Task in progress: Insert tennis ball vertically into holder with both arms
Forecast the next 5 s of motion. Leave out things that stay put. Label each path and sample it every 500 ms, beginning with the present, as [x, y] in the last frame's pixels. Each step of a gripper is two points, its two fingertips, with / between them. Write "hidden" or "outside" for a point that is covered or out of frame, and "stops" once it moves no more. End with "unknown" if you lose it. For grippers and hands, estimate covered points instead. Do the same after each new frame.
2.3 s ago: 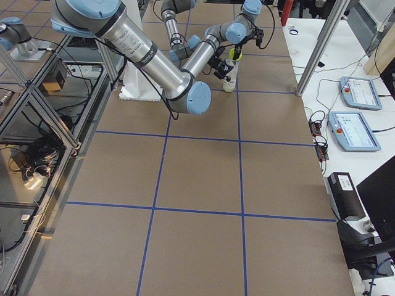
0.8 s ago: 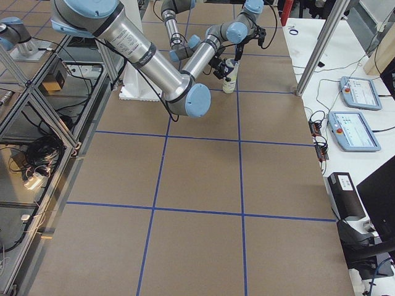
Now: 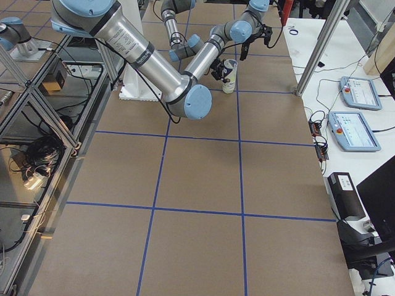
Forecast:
robot's left gripper: [232, 76]/[225, 84] [231, 75]/[224, 83] [231, 75]/[224, 83] [232, 74]/[225, 82] [232, 74]/[225, 82] [229, 74]/[222, 82] [221, 72]/[213, 79] [210, 60]/[201, 66] [224, 37]/[218, 44] [236, 18]/[233, 24] [242, 4]/[241, 8]
robot's right gripper: [244, 47]/[242, 60] [247, 46]/[245, 59] [247, 47]/[245, 60] [247, 46]/[245, 60] [247, 46]/[245, 60] [248, 46]/[246, 60] [249, 44]/[247, 59] [253, 46]/[251, 61] [258, 72]/[258, 87] [259, 112]/[262, 128] [249, 144]/[252, 162]

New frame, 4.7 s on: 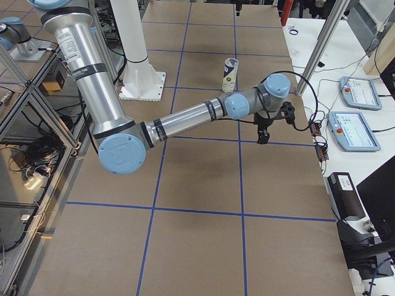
robot's left gripper: [239, 12]/[237, 18] [242, 3]/[241, 7] [241, 3]/[240, 8] [241, 2]/[240, 6] [241, 1]/[240, 5] outside/[238, 4] outside/[233, 1] outside stops
robot's right gripper: [256, 124]/[259, 142] [246, 153]/[248, 171] [242, 169]/[243, 189] [235, 180]/[236, 202] [232, 178]/[232, 200] [231, 179]/[231, 201] [231, 178]/[231, 201] [231, 178]/[231, 201] [231, 178]/[231, 200] [230, 179]/[230, 202] [225, 185]/[225, 207]

